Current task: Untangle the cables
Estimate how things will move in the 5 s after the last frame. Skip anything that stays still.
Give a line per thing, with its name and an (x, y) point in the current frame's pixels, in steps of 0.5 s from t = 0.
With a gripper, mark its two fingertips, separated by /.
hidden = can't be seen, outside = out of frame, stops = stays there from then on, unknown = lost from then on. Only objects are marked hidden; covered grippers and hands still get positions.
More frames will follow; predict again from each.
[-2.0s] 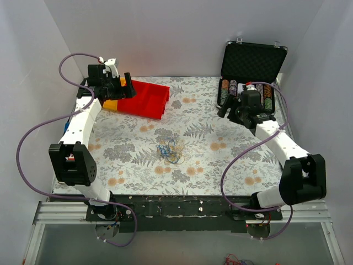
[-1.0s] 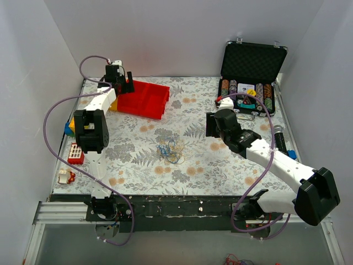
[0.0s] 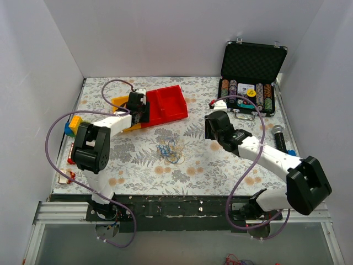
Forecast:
red and yellow bin tray: (150, 109) (155, 118) (160, 123) stops
blue cable: (168, 151) (168, 152) (168, 152) (168, 152) (169, 153) (176, 158) (187, 168) stops
yellow cable: (172, 152) (172, 152) (173, 153) (173, 153) (174, 154) (180, 160) (192, 169) stops
white cable: (172, 147) (173, 146) (174, 144) (174, 144) (175, 147) (180, 154) (190, 162) stops
white cable: (173, 150) (173, 150) (174, 149) (174, 149) (175, 151) (181, 158) (192, 166) stops
robot's left gripper: (136, 118)/(146, 118) (141, 127)/(151, 129) (143, 127)/(156, 131) (143, 122)/(160, 130) (143, 124)/(160, 132) (139, 121)/(155, 128) (158, 129)/(172, 140) (180, 139)/(191, 148) (190, 145)/(201, 152) (191, 147)/(197, 150) (192, 146)/(199, 150)
robot's right gripper: (207, 130)/(214, 129) (198, 121)/(206, 120) (195, 141)/(204, 138) (184, 142)/(193, 138) (165, 153)/(173, 147) (184, 166)/(187, 164) (190, 163)/(200, 156) (204, 162)/(213, 159) (206, 163)/(215, 160) stops

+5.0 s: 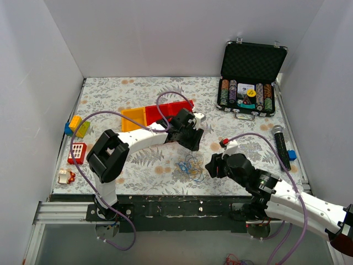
blue cable: (188, 167) (188, 167) (188, 166) (182, 163) (184, 162) (185, 164) (185, 169) (187, 177) stops
yellow cable: (194, 168) (194, 168) (194, 167) (189, 161) (190, 162) (190, 163) (192, 169) (194, 179) stops
white cable: (192, 161) (192, 159) (191, 156) (189, 148) (188, 151) (190, 146) (187, 114) (181, 70) (167, 98) (157, 132) (157, 140)
white cable: (193, 166) (193, 166) (192, 165) (188, 157) (188, 160) (187, 162) (188, 167) (191, 175) stops
robot's left gripper: (192, 146)/(198, 149) (191, 144)/(194, 145) (196, 139)/(196, 140) (192, 133)/(192, 133) (193, 137)/(193, 137) (198, 126)/(199, 127) (197, 105)/(197, 106) (178, 58)/(179, 59) (141, 56)/(144, 57) (143, 89)/(145, 90) (153, 136)/(163, 151)
robot's right gripper: (206, 165)/(214, 162) (205, 166)/(213, 164) (203, 162)/(215, 157) (198, 147)/(212, 141) (187, 141)/(200, 133) (180, 142)/(191, 135) (181, 155)/(187, 150) (185, 164)/(192, 159) (187, 165)/(194, 160) (188, 164)/(195, 159) (188, 163)/(196, 158)

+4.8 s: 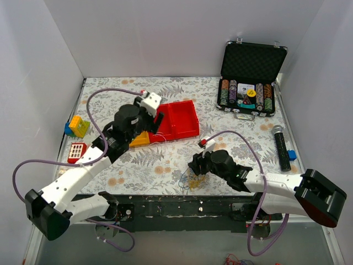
white cable: (157, 139) (157, 141) (157, 142) (156, 142) (156, 141) (157, 142) (157, 143) (157, 144) (158, 144) (159, 146) (167, 140)
robot's left gripper: (149, 109)/(162, 118) (154, 139)/(159, 156) (154, 137)/(157, 151) (155, 146)/(156, 151) (160, 139)/(160, 141) (156, 150)/(157, 157) (158, 152)/(159, 156) (163, 150)/(163, 161) (167, 153)/(168, 165) (166, 153)/(169, 163) (170, 145)/(171, 146)

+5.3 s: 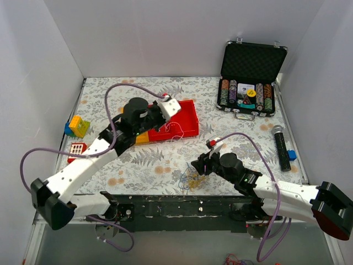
white cable: (174, 131) (175, 135) (176, 136) (176, 137) (176, 137) (175, 132) (160, 87) (142, 102) (138, 117) (138, 124) (135, 126)
robot's left gripper: (170, 113)/(170, 114) (164, 117)/(167, 122) (164, 121)/(167, 130) (168, 130)/(170, 138) (169, 133)/(170, 135) (170, 127)/(170, 128) (157, 89)/(158, 90) (136, 89)/(137, 90) (129, 103)/(130, 103) (127, 115)/(128, 115) (132, 116)/(133, 116)

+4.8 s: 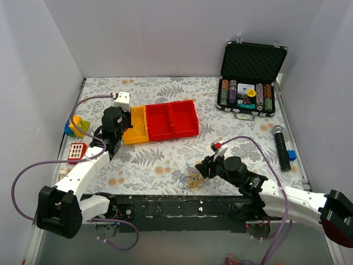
robot's left gripper: (127, 112)/(128, 112) (136, 125)/(137, 125) (132, 117)/(147, 123) (152, 116)/(164, 128) (181, 155)/(185, 171) (187, 156)/(188, 170) (187, 160)/(187, 170) (186, 149)/(186, 164) (190, 153)/(189, 167) (195, 161)/(194, 170) (195, 167)/(195, 168)
robot's right gripper: (195, 165)/(201, 162) (196, 166)/(201, 162) (196, 166)/(201, 162) (195, 165)/(201, 162) (200, 162)/(206, 159) (204, 167)/(210, 164) stops

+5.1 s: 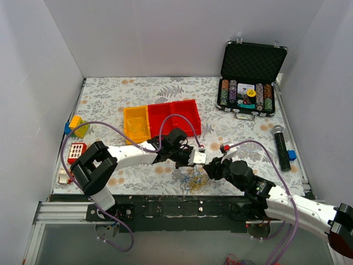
blue cable: (190, 178) (191, 162) (187, 157) (186, 156) (185, 156) (187, 158) (189, 158) (192, 152) stops
yellow cable: (196, 181) (196, 166) (194, 163) (193, 163) (193, 162) (194, 162) (195, 164) (198, 163) stops
white cable: (193, 176) (194, 159) (192, 154) (192, 151) (192, 148) (192, 149) (197, 138) (211, 85) (179, 87) (160, 102) (148, 113)
robot's left gripper: (194, 166)/(194, 167) (192, 144)/(192, 145) (189, 146)/(189, 147) (190, 143)/(190, 144) (192, 137)/(192, 138) (196, 136)/(196, 137) (200, 118)/(201, 120) (192, 76)/(193, 77) (164, 71)/(165, 72) (134, 86)/(135, 86) (127, 105)/(128, 106)
robot's right gripper: (203, 165)/(209, 163) (204, 166)/(210, 163) (201, 148)/(215, 140) (190, 152)/(201, 142) (184, 156)/(190, 148) (185, 145)/(192, 139) (185, 158)/(191, 153) (189, 167)/(195, 162) stops

